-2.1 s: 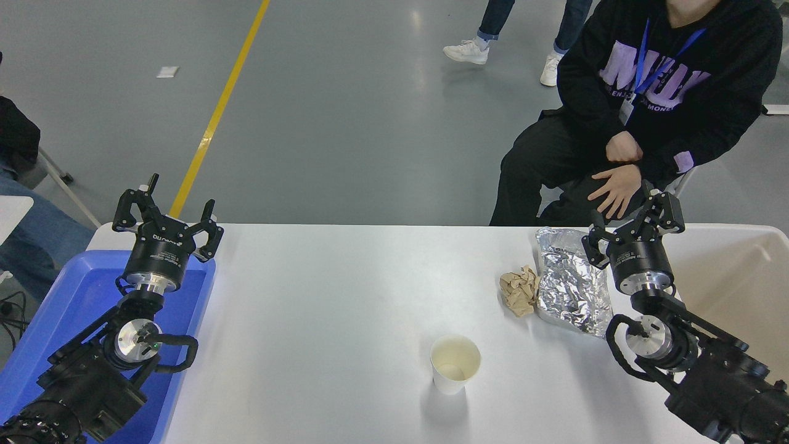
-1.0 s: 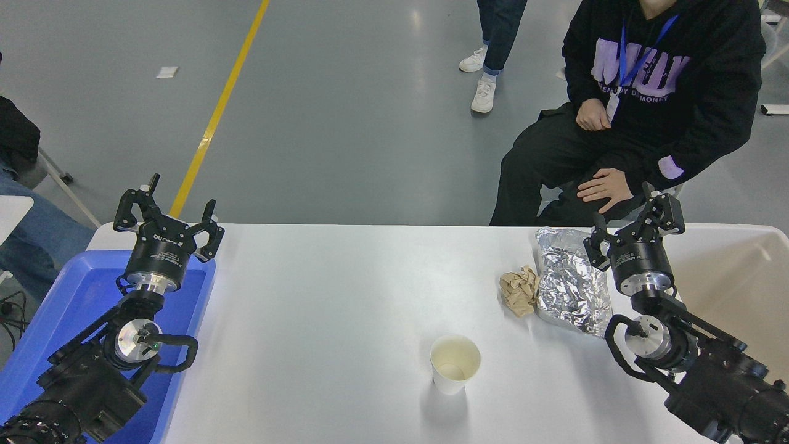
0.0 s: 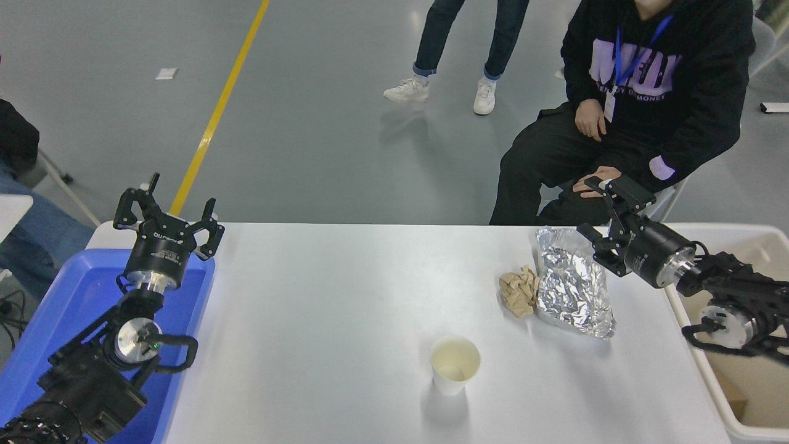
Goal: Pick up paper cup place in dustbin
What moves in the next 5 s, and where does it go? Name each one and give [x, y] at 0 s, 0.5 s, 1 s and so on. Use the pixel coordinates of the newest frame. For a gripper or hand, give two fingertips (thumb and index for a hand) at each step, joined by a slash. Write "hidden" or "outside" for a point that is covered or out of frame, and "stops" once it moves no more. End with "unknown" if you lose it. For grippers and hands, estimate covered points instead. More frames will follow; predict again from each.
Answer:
robot's right gripper: [578, 185]/[579, 227] [548, 214]/[581, 245] [564, 228]/[626, 236] [576, 212]/[645, 214] [572, 218]/[641, 219] [504, 313]/[563, 311] [488, 357]/[543, 350] [461, 361]/[509, 360] [465, 351]/[512, 356] [476, 364]/[496, 368] [473, 375]/[473, 375]

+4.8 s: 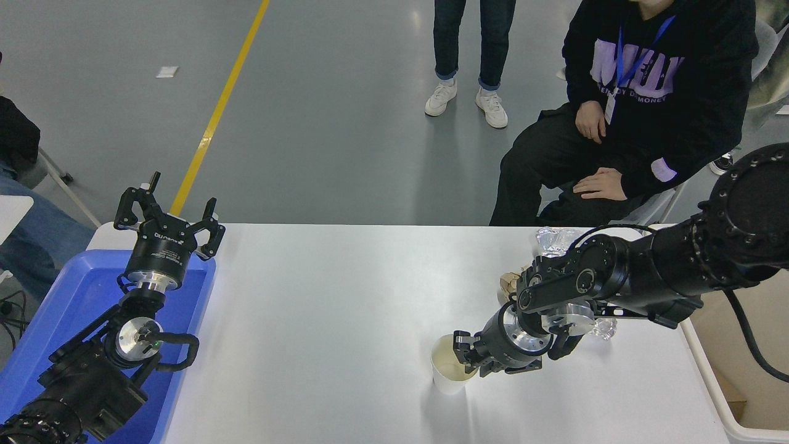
white paper cup: [454, 363] [442, 376] [448, 374] [469, 352] [498, 295] [523, 227] [567, 198] [694, 219] hidden hidden hidden
left hand: [605, 131]/[599, 142] [604, 131]/[598, 142] [601, 129]/[594, 140] [587, 142]/[571, 149] [574, 155]/[550, 159] outside outside [579, 176]/[566, 185] stops
right hand: [592, 176]/[573, 189] [589, 180]/[571, 195] [588, 184]/[579, 201] [635, 109]/[635, 108] [683, 30]/[689, 10] outside outside [741, 25]/[748, 1] [742, 28]/[751, 7] [740, 26]/[748, 7] [760, 31]/[772, 18]
robot's right gripper: [475, 371]/[479, 372] [469, 381]/[469, 381] [475, 379]/[475, 379] [495, 365]/[495, 365] [531, 298]/[531, 298] [560, 224]/[560, 224] [597, 200]/[597, 200] [754, 214]/[754, 214] outside outside outside

